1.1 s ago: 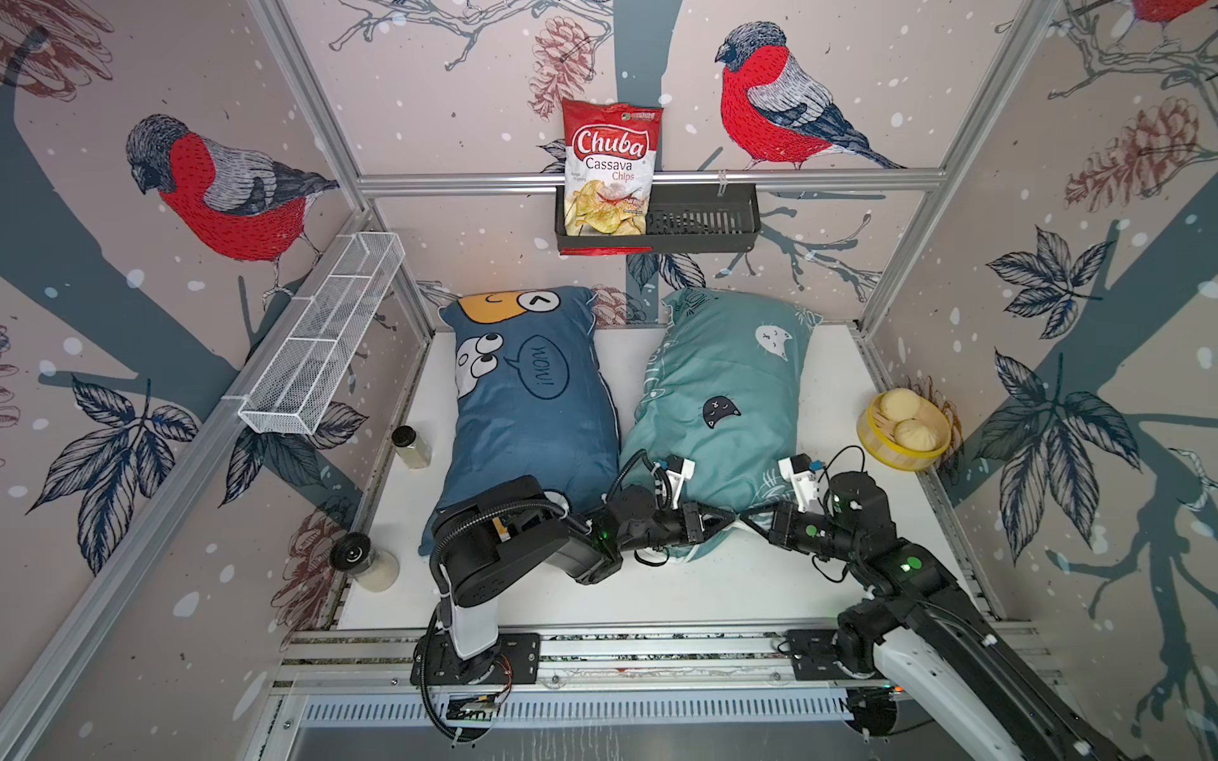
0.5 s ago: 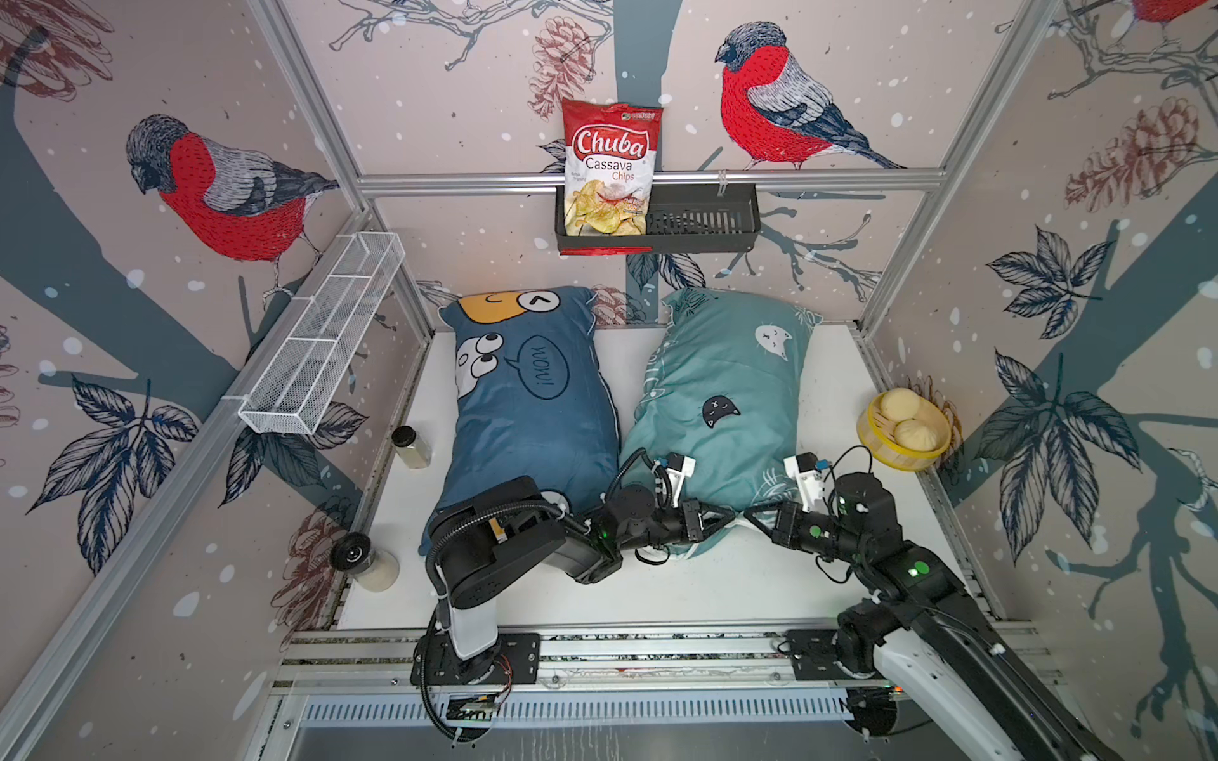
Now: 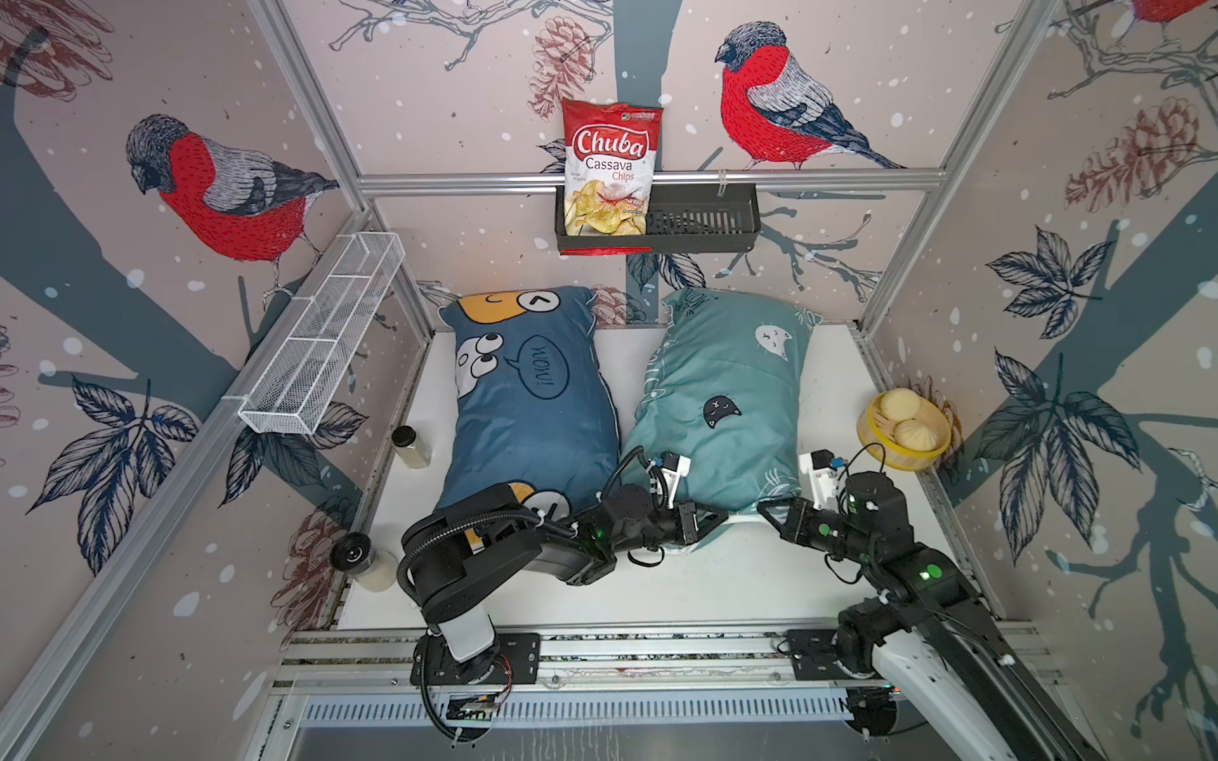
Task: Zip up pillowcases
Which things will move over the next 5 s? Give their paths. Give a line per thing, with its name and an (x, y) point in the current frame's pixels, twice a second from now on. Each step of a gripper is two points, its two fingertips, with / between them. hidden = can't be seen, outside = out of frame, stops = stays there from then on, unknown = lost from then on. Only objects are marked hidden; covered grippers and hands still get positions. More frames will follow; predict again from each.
teal cat-print pillow: (719, 409) (722, 407) (726, 407) (730, 407) (737, 409) (744, 407) (748, 407) (750, 407) (764, 419) (758, 421) (745, 423)
robot's left gripper: (726, 514)/(727, 514) (712, 512)/(712, 513) (697, 516)/(698, 516) (686, 520)/(686, 520) (673, 525)/(674, 525) (665, 531)/(666, 531) (656, 533)/(656, 533) (651, 524)/(655, 524) (553, 430)/(602, 426) (470, 396)/(512, 377) (524, 402)/(562, 388)
robot's right gripper: (759, 506)/(760, 506) (775, 497)/(776, 498) (784, 490)/(786, 491) (797, 476)/(798, 477) (815, 464)/(816, 465) (833, 459)/(835, 460) (845, 454)/(847, 455) (843, 437)/(862, 445) (814, 386)/(856, 404) (792, 372)/(826, 390) (732, 386)/(765, 395)

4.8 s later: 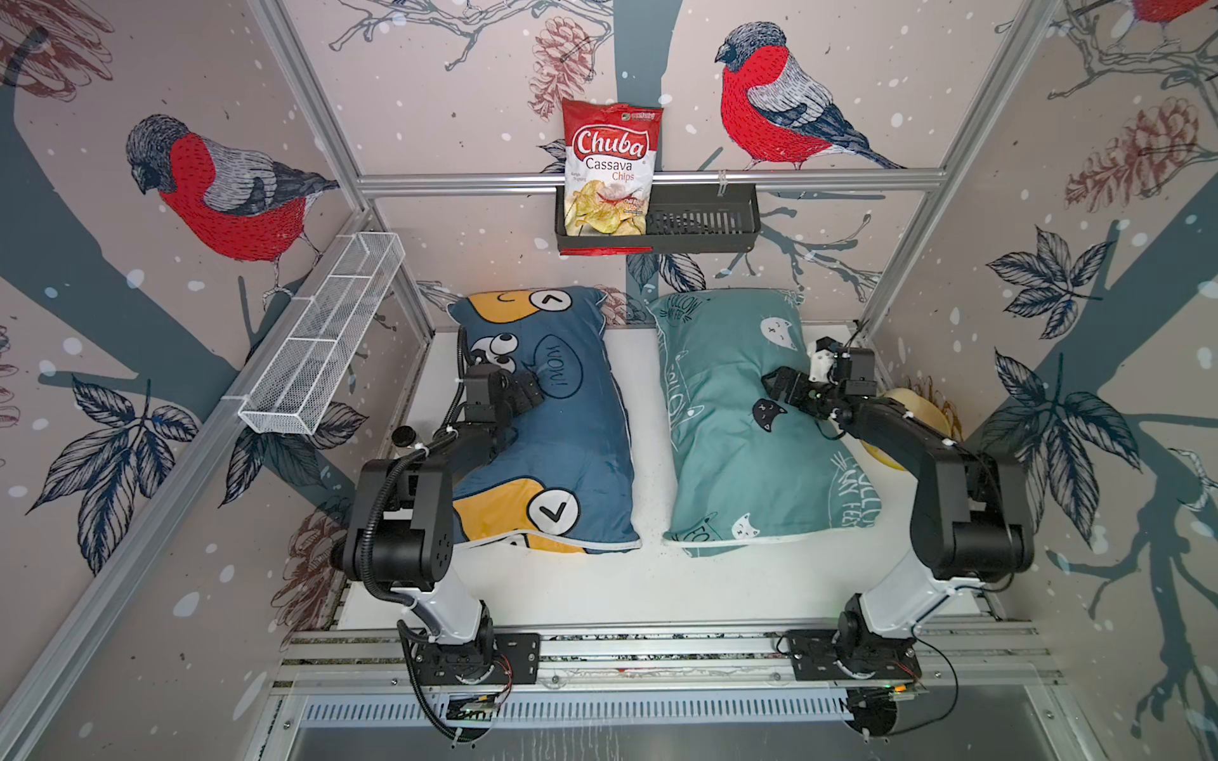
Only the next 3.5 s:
teal cat-print pillow: (754, 422) (731, 424) stops
blue cartoon-print pillow: (542, 422) (565, 426) stops
robot's left gripper: (499, 397)/(537, 381) (539, 402)/(577, 390) (473, 391)/(521, 377) (460, 441)/(505, 426) (462, 435)/(508, 421) (472, 424)/(518, 415) (473, 422)/(519, 416) (463, 431)/(510, 422)
robot's right gripper: (760, 381)/(793, 394) (714, 387)/(748, 393) (809, 380)/(854, 399) (811, 432)/(856, 451) (787, 418)/(835, 428) (802, 412)/(850, 426) (816, 421)/(864, 437) (822, 421)/(869, 438)

